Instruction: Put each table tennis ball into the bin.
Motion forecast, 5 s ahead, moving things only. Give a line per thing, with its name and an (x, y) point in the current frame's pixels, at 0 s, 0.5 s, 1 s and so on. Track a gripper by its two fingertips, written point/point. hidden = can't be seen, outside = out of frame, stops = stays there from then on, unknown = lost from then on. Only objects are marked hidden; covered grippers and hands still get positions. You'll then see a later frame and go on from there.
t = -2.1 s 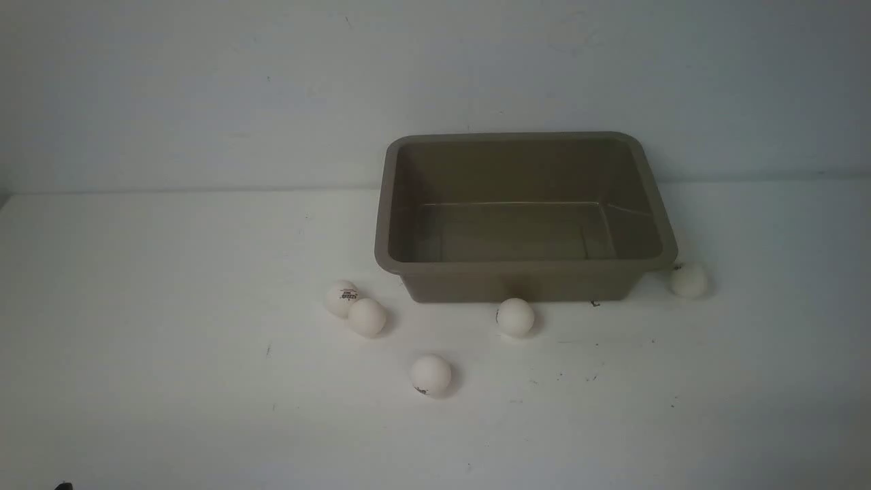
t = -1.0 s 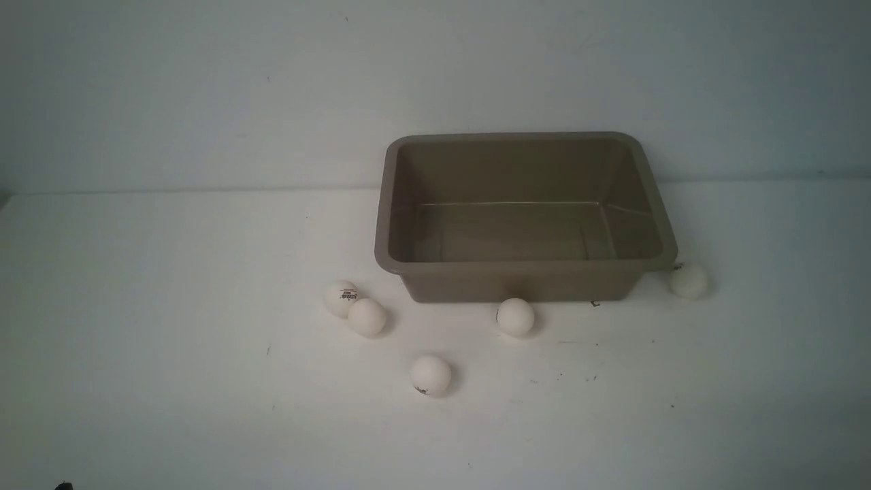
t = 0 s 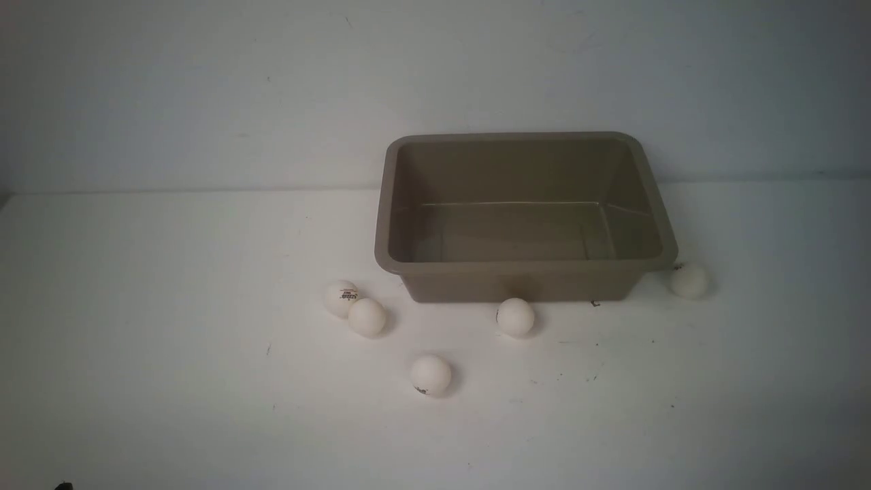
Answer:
robot's left gripper: outside outside outside outside outside outside outside/(4, 407) outside (74, 360)/(147, 373) (190, 324)/(242, 358) (234, 308)/(275, 343)

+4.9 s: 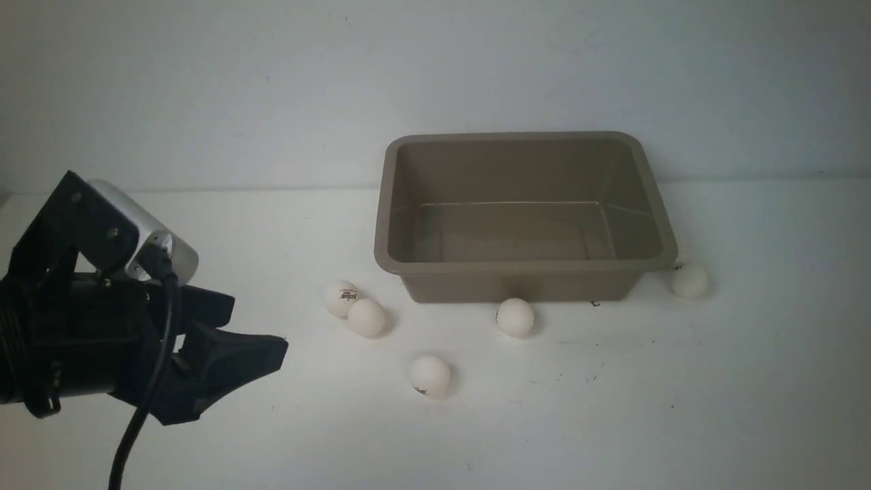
white table tennis ball: (431, 374) (431, 374) (431, 374) (431, 374) (431, 374) (432, 375) (434, 377) (447, 385) stops
robot's left gripper: (232, 315)/(273, 352) (215, 320)/(256, 347) (235, 334)/(272, 364) (323, 321)/(360, 349) (401, 348)/(440, 380) (422, 342)/(462, 368) (416, 357)/(456, 382) (431, 363)/(467, 389) (431, 361)/(467, 387) (432, 370)/(468, 396) (433, 371)/(469, 398)

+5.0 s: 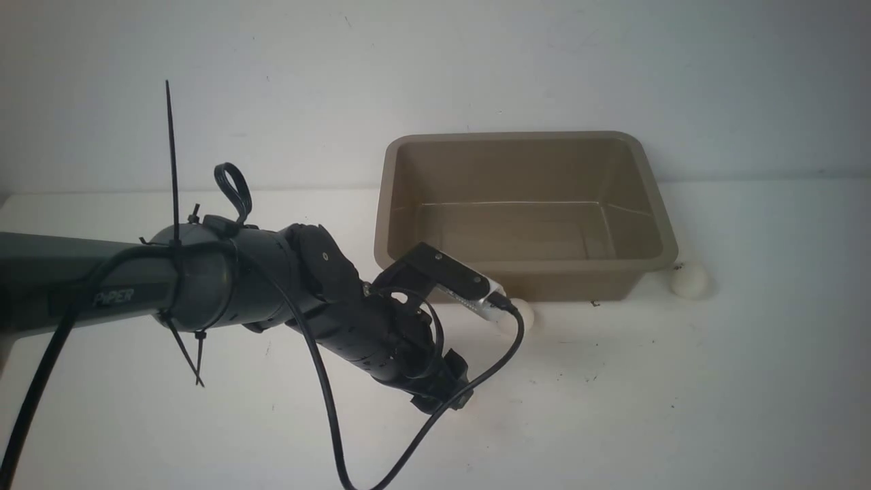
white table tennis ball: (453, 388) hidden hidden hidden (470, 192) (455, 182) (441, 235) (427, 227) (429, 235) (432, 253) (428, 256)
robot's left gripper: (433, 371)/(469, 398) (437, 380)/(471, 405) (450, 377)/(475, 396) (470, 234)/(496, 258) (470, 189)/(495, 207) (449, 175)/(472, 196) (431, 146)/(468, 174) (453, 231)/(486, 255) (374, 194)/(404, 218) (345, 238)/(372, 265) (345, 278)/(376, 309)

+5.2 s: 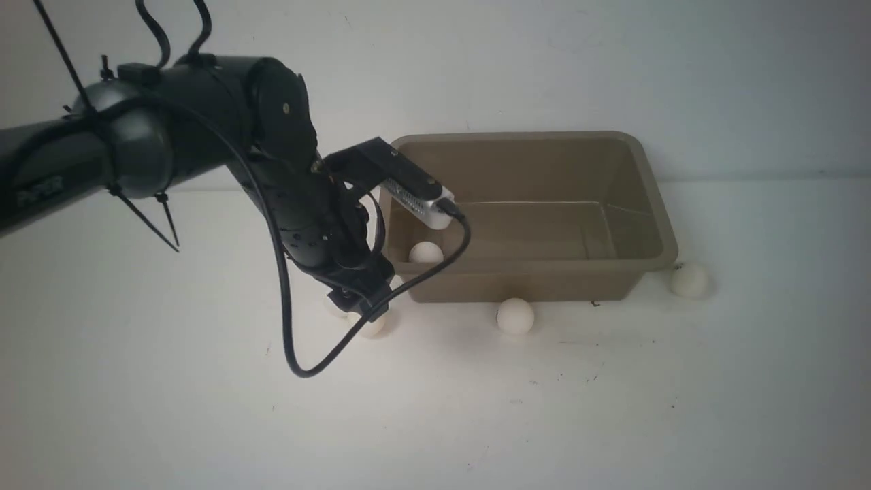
robot's left gripper: (348, 284)/(379, 314) (360, 302)/(389, 331) (359, 310)/(389, 337) (360, 306)/(389, 334) (356, 307)/(385, 335) (354, 307)/(381, 333) (357, 304)/(385, 329) (358, 305)/(385, 331) (360, 318)/(382, 338) (360, 281)/(383, 302) (366, 255)/(390, 277)

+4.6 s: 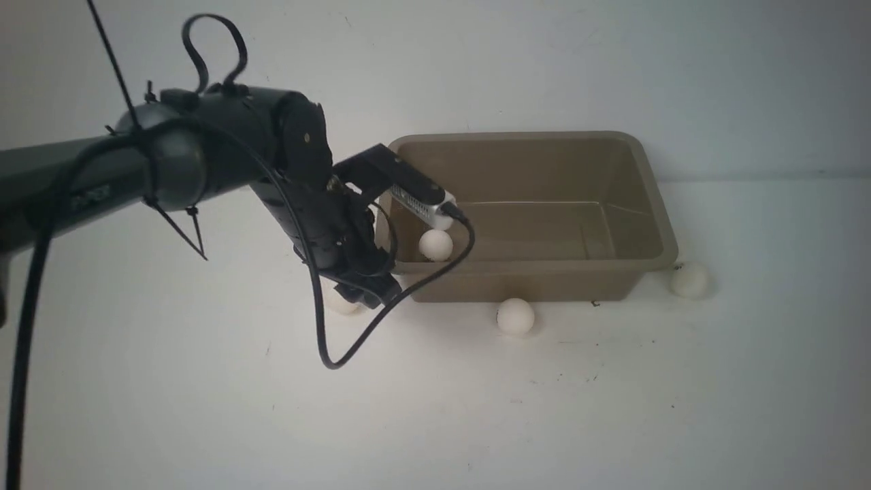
white table tennis ball: hidden hidden hidden (467, 268) (484, 273) (491, 273) (483, 271) stops
robot's left gripper: (356, 278)/(379, 299) (395, 236)/(418, 258) (446, 201)/(468, 220) (426, 174)/(456, 202) (332, 135)/(366, 159) (321, 120)/(354, 141) (318, 56)/(350, 80) (260, 6)/(299, 34) (285, 179)/(312, 210) (324, 226)/(350, 255) (334, 255)/(360, 284)

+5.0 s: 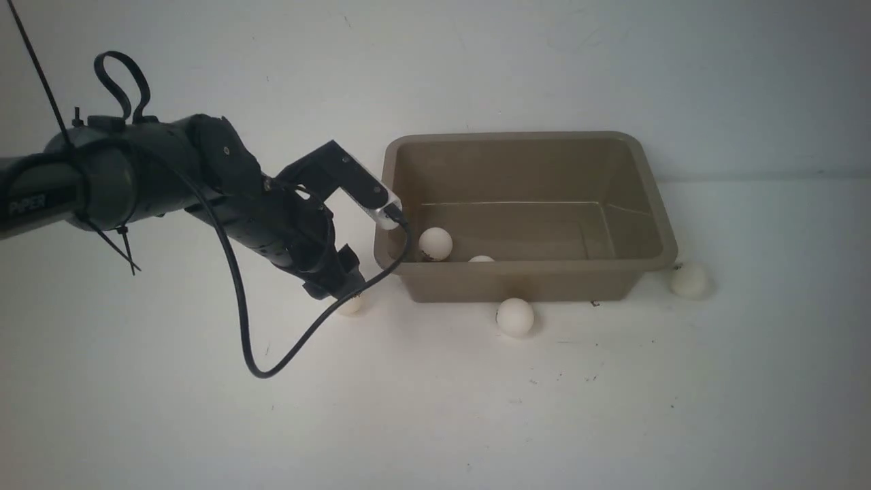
white table tennis ball: (347, 297) hidden hidden hidden hidden (426, 203) (432, 218) (436, 226) stops
robot's left gripper: (334, 255)/(360, 284) (344, 261)/(370, 285) (345, 275)/(370, 298) (342, 283)/(363, 300) (312, 197)/(334, 219) (426, 193)/(445, 216) (406, 148)/(441, 177) (284, 71)/(321, 97) (219, 149)/(260, 171) (209, 118)/(254, 140) (237, 133)/(270, 149)
robot's right gripper: outside outside outside outside outside outside outside outside outside (833, 349)/(866, 331) (745, 349)/(768, 330)

